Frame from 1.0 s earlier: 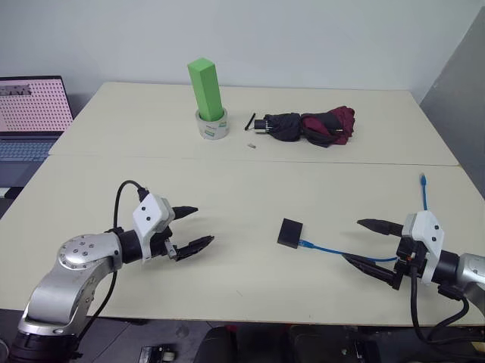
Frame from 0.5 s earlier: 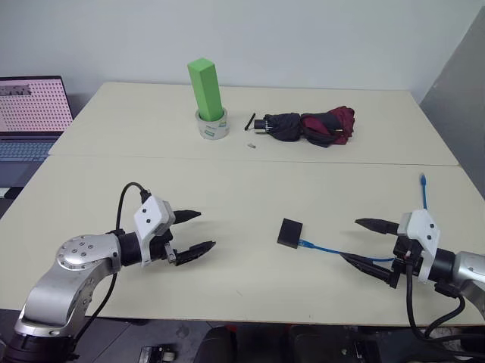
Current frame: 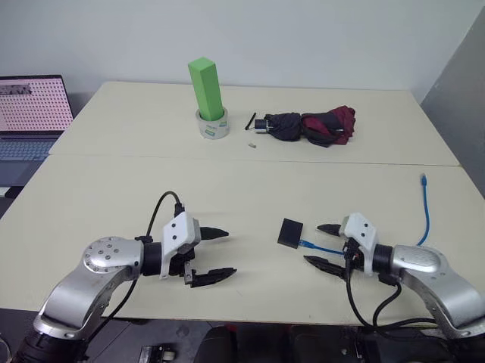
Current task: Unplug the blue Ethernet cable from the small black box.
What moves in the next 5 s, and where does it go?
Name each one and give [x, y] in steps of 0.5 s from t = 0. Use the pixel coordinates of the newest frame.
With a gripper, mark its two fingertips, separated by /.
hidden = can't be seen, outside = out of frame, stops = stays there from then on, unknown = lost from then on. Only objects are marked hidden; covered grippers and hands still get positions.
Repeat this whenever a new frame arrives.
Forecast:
small black box: [290, 233] [290, 233] [289, 221] [265, 213] [262, 215] [259, 214] [258, 216] [258, 218] [257, 220] [256, 222] [249, 229]
blue Ethernet cable: [383, 237] [383, 237] [382, 231] [359, 217] [358, 218] [356, 217] [355, 218] [354, 220] [353, 222] [355, 225] [365, 229]
left gripper: [229, 234]/[237, 270] [232, 231]/[239, 268] [236, 229]/[247, 258] [258, 205]/[266, 222] [261, 211]/[264, 219] [259, 212]/[261, 219] [258, 214]/[260, 222] [258, 216]/[259, 226] [258, 218]/[258, 229] [257, 219]/[257, 230] [251, 226]/[250, 237]
right gripper: [317, 227]/[303, 256] [305, 236]/[300, 249] [301, 226]/[300, 232] [281, 213]/[283, 221] [278, 214]/[281, 222] [276, 215]/[281, 229] [281, 215]/[284, 234] [274, 217]/[275, 235] [271, 220]/[269, 234] [271, 225]/[270, 232] [287, 229]/[286, 235]

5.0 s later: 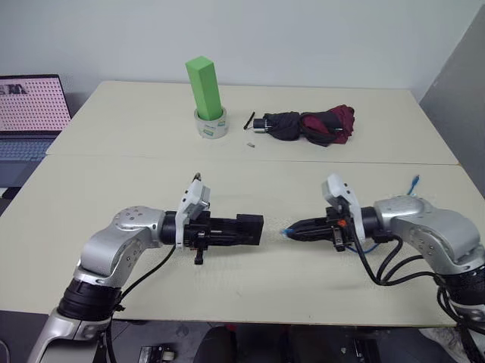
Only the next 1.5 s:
small black box: [249, 229] [243, 221] [206, 177] [185, 183]
blue Ethernet cable: [365, 229] [395, 219] stops
left gripper: [251, 226]/[250, 237] [246, 218]/[246, 228] [207, 174]/[213, 182] [184, 178]/[192, 185]
right gripper: [287, 229]/[286, 235] [333, 189]/[327, 195] [304, 186]/[293, 211] [283, 182]/[271, 208]

